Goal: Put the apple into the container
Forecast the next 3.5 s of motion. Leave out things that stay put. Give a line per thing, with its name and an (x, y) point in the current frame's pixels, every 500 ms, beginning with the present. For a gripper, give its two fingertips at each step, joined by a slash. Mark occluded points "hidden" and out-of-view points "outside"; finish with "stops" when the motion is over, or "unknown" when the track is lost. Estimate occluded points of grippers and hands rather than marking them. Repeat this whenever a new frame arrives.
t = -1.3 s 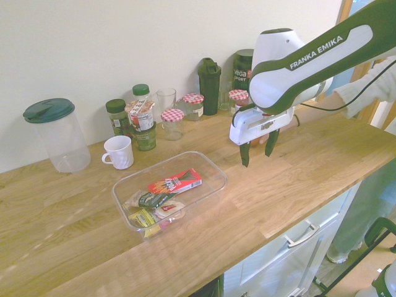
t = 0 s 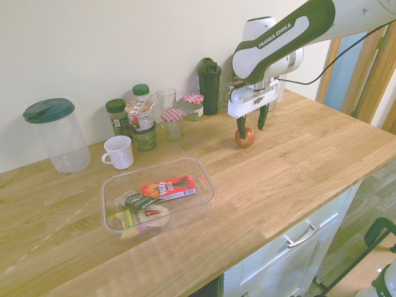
red apple: (245, 137) (245, 137) (245, 137) (242, 128) (195, 134) (178, 155) (177, 172) (178, 175)
robot gripper: (243, 139)/(260, 129) (241, 142)/(258, 132) (240, 145)/(255, 135) (236, 136)/(250, 126) (189, 145)/(206, 132) (172, 167)/(189, 152) (172, 183)/(189, 169) (172, 187)/(189, 172)

